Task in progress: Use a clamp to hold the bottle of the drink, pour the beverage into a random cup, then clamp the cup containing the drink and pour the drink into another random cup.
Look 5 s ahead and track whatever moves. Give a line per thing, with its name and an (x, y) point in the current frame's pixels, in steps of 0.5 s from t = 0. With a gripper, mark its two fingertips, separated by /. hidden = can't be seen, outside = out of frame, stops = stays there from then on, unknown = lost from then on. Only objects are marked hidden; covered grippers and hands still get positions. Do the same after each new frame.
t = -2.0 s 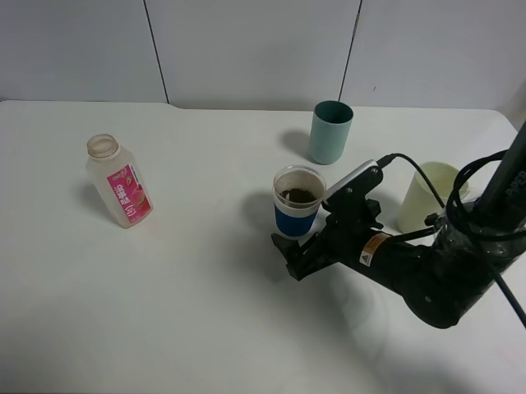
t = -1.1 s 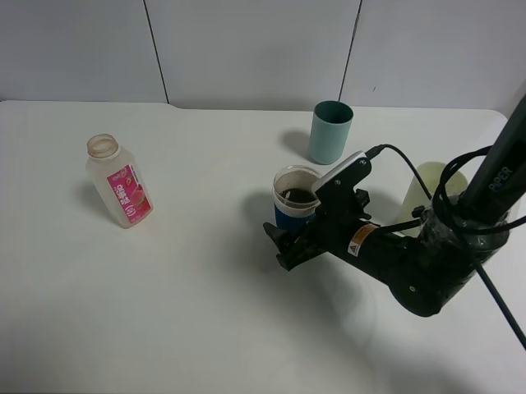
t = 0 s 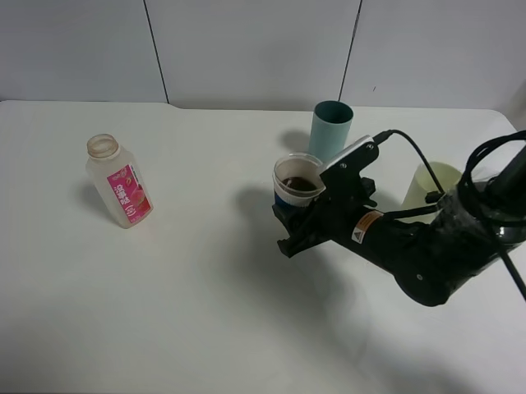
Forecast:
clear cup with blue sleeve: (298, 188) (314, 144) (345, 116) (381, 98) (418, 103) (456, 108) (480, 109) (496, 108) (510, 102) (519, 90) hidden
black robot gripper: (274, 207)/(307, 183) (284, 163)/(320, 142) (312, 137)/(345, 119) (345, 120)/(375, 104) (384, 121)/(411, 106) (422, 122)/(447, 108) (445, 122)/(470, 109) (459, 121)/(486, 109) (472, 118)/(499, 106) (483, 113)/(509, 102) (505, 134)/(519, 123)

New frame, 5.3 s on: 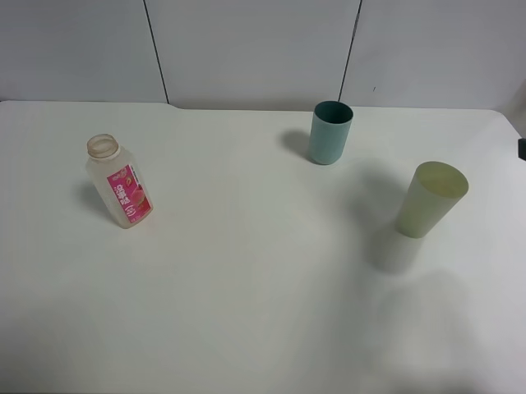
black robot gripper: (519, 148)/(524, 136) (514, 157)/(524, 143) (508, 164)/(524, 148) (499, 167)/(522, 147) (495, 171)/(521, 148) (498, 179)/(521, 151) (503, 185)/(523, 150) (509, 187)/(523, 148) (514, 187)/(524, 143) (520, 187)/(524, 139) (523, 189)/(524, 138)

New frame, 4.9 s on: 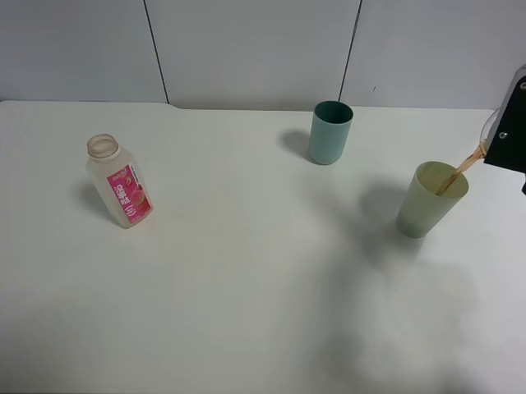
clear cup with blue sleeve: (518, 137) (518, 140) (518, 143) (518, 140) (519, 132) (514, 112) (470, 46) (378, 83) (286, 119) (254, 162) (249, 186)
black robot gripper: (523, 189)/(524, 138) outside outside outside (511, 179)/(522, 140) (471, 147)/(500, 127) (429, 59)/(459, 47) (344, 101)/(374, 85) (260, 143)/(290, 123) (233, 186)/(264, 164) (232, 210)/(260, 185)

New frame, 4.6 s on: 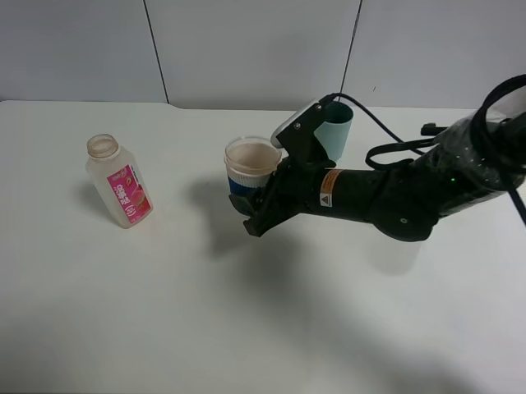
clear cup with blue sleeve: (251, 175) (248, 190) (246, 198) stops
black robot gripper: (230, 198)/(261, 176) (233, 215)/(259, 188) (232, 222)/(258, 194) (230, 221)/(258, 194) (229, 222)/(258, 197) (226, 219)/(260, 192) (222, 206)/(267, 171) (226, 151)/(278, 111) (279, 90)/(341, 50) outside outside

